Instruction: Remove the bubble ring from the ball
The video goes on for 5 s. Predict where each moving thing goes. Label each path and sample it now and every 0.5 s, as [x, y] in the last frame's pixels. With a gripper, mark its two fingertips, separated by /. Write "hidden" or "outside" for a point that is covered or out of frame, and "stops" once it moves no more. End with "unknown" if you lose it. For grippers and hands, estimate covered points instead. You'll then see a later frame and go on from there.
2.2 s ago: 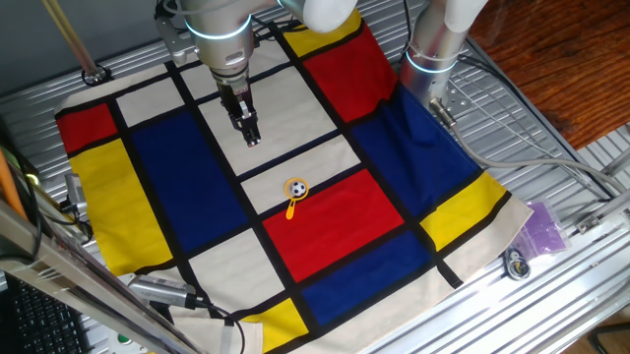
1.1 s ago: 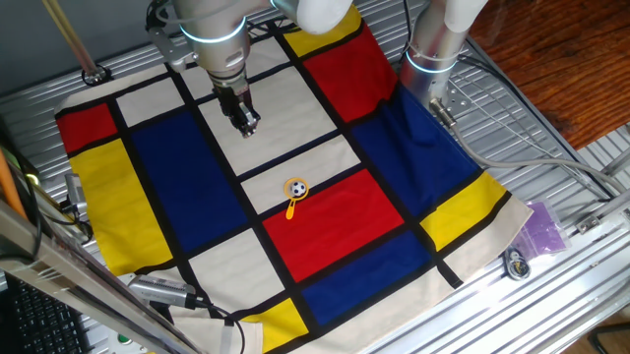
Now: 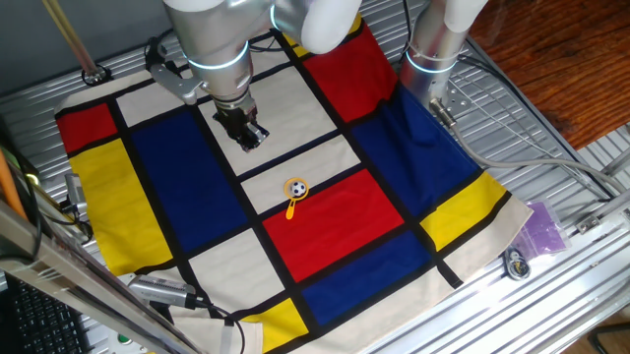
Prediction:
gripper: [248, 148]/[248, 148] [248, 148]/[248, 148] [248, 148]/[248, 148] [247, 149]/[247, 149] [266, 159]/[266, 159] [298, 182]/[286, 181] [306, 193]/[289, 191] [302, 197]/[286, 195] stops

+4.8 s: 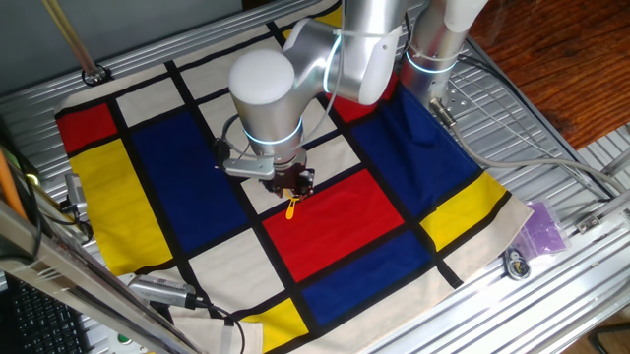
yellow bubble ring: [295, 196] [295, 196] [295, 196] [295, 196] [295, 196] [295, 196] [295, 196] [295, 195] [294, 191] [292, 187] [289, 182]
gripper: [300, 196]/[284, 194] [300, 202]/[284, 200] [300, 204]/[284, 202] [300, 207]/[284, 204] [300, 207]/[285, 205] [296, 207]/[289, 206] [295, 207]/[290, 206] [294, 205]/[290, 205] [294, 202]/[290, 202] [290, 192]/[285, 191] [285, 185]/[280, 184]

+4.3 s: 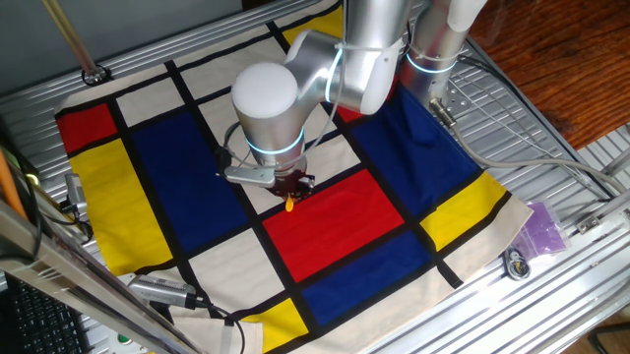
yellow bubble ring: [293, 189] [290, 184] [287, 180] [283, 175] [285, 181] [287, 186] [292, 191] [295, 195] stops
gripper: [293, 197]/[289, 197] [286, 185]/[281, 184] [285, 184]/[280, 184] [283, 186]/[279, 185] [283, 188]/[279, 188] [291, 198]/[286, 197] [294, 205]/[289, 204] [296, 205]/[291, 204] [295, 207]/[291, 206] [298, 207]/[288, 206] [300, 196]/[284, 194]

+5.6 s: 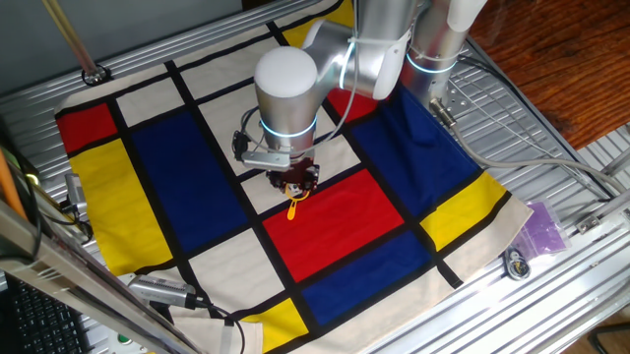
yellow bubble ring: [296, 197] [296, 197] [296, 197] [296, 197] [296, 197] [296, 197] [296, 197] [296, 197] [299, 205] [301, 209] [301, 209]
small soccer ball: [298, 189] [298, 189] [298, 189] [297, 189] [290, 183] [285, 177] [285, 172] [285, 173] [284, 177] stops
gripper: [303, 192]/[287, 190] [305, 190]/[289, 189] [306, 190]/[290, 189] [305, 192]/[290, 190] [296, 187]/[284, 185] [291, 180]/[279, 179] [293, 174]/[280, 173] [292, 175]/[279, 174] [292, 175]/[279, 174] [293, 175]/[278, 174] [294, 182]/[278, 179]

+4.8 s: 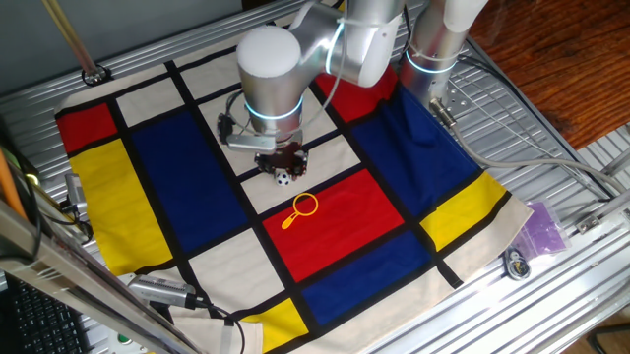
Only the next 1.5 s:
gripper: [293, 178]/[277, 176] [294, 195]/[287, 192] [302, 216]/[302, 216] [308, 221]/[308, 221]

